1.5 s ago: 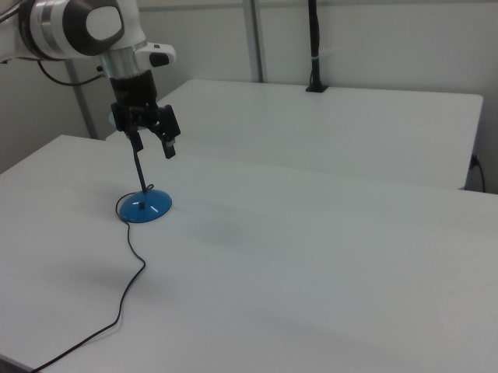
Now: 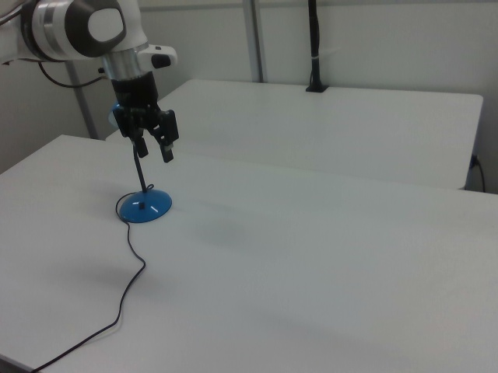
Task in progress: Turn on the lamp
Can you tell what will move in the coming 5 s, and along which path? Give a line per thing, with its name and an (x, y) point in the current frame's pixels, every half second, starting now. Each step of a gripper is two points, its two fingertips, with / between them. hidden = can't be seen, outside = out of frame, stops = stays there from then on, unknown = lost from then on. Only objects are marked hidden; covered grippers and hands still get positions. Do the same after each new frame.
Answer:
gripper: (170, 159)/(144, 155) (158, 162)/(158, 162) (161, 161)/(160, 161) (151, 176)/(151, 176) (149, 187)/(148, 187) (146, 200)/(146, 200) (143, 200)/(143, 200) (145, 201)/(144, 201) (146, 202)/(146, 202) (145, 200)/(145, 200) (149, 206)/(149, 206)

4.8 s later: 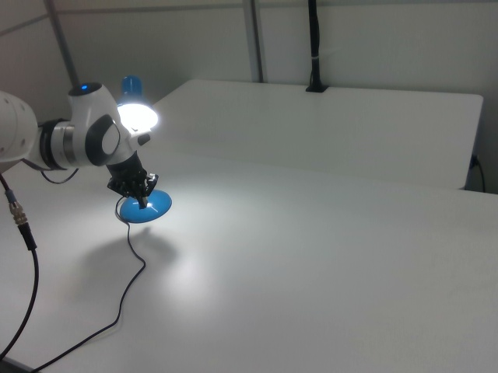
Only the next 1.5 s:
gripper: (146, 205)/(145, 205) (157, 199)/(156, 199) (171, 176)/(156, 175) (170, 166)/(142, 162)

